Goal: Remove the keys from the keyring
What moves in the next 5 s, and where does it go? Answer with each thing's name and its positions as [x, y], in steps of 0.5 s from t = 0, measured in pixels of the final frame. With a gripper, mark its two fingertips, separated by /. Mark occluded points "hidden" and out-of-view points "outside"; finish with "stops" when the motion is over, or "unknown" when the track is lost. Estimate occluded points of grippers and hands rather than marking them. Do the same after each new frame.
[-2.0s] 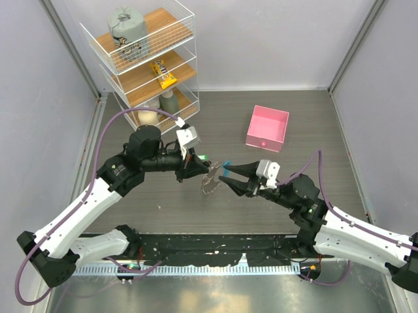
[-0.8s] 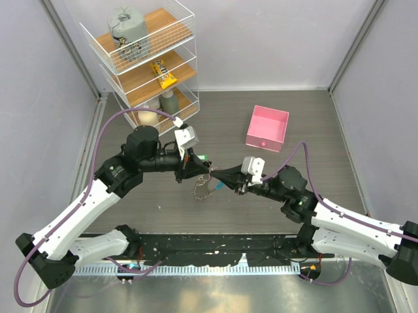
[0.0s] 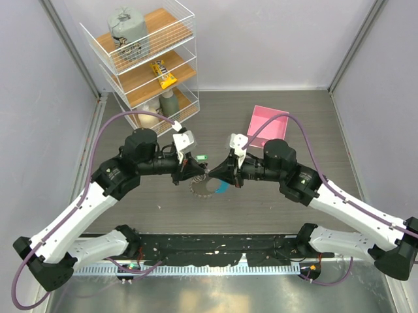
robot's right gripper: [210, 173]/[210, 173] [207, 175]/[207, 174] [213, 183]/[215, 173] [217, 186]/[219, 175] [215, 181]/[217, 173] [210, 180]/[210, 175] [209, 178]/[209, 177] [207, 175]/[207, 175] [205, 172]/[206, 170] [218, 180]/[219, 170] [212, 184]/[212, 176]

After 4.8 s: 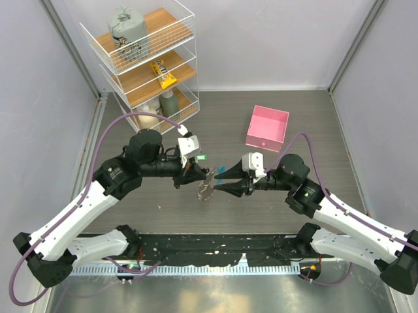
metal keyring plate with blue handle: [210, 183] [210, 188] [207, 190] [206, 187] [205, 185] [212, 186] [212, 190] [220, 193] [220, 193] [215, 192] [211, 190]
robot's right gripper: [214, 186]/[215, 176] [209, 182]/[210, 176] [209, 179]/[209, 176] [207, 178]/[207, 177] [205, 174]/[205, 174] [208, 175]/[207, 168] [217, 178]/[217, 167] [215, 180]/[215, 173] [213, 184]/[213, 178] [208, 181]/[208, 178] [206, 177]/[206, 177]

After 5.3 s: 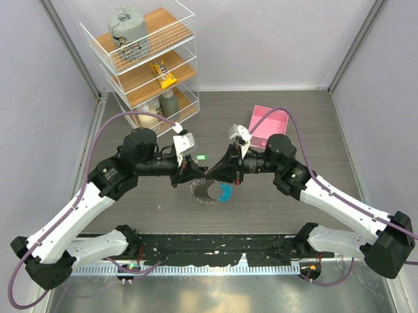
metal keyring plate with blue handle: [210, 190] [214, 189] [211, 184] [215, 193] [218, 200] [218, 197] [218, 194] [216, 182] [215, 168] [223, 161] [230, 162]
key with black tag: [203, 169] [204, 165] [209, 171] [210, 176] [211, 178] [212, 178] [212, 179] [210, 178] [206, 173] [201, 161] [197, 170]
robot's left gripper: [205, 175]/[205, 175] [206, 170]/[207, 171] [210, 176]/[210, 177] [211, 182]/[211, 182] [212, 183]/[212, 184] [212, 184]/[212, 185] [214, 185]/[214, 186] [212, 184]/[212, 185] [207, 177]/[207, 177] [200, 165]/[201, 165] [198, 175]/[199, 175]
robot's right gripper: [206, 174]/[206, 174] [208, 167]/[208, 166] [219, 164]/[221, 156] [219, 167]/[221, 158] [216, 179]/[216, 168] [217, 182]/[216, 171] [215, 184]/[214, 178] [214, 178]/[214, 177] [222, 149]/[223, 149] [234, 147]/[235, 147] [248, 155]/[259, 153]

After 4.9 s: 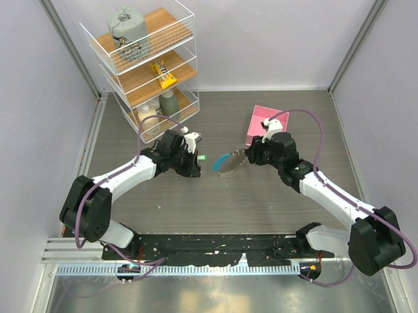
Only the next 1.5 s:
key with black tag: [197, 170] [194, 173] [189, 175] [188, 176]
robot's left gripper: [198, 174]/[199, 174] [195, 176]/[196, 176] [177, 168]/[196, 171] [147, 162]/[169, 164]
robot's right gripper: [246, 153]/[254, 151] [260, 152]/[275, 151] [263, 152]/[281, 151] [285, 148]/[309, 147]

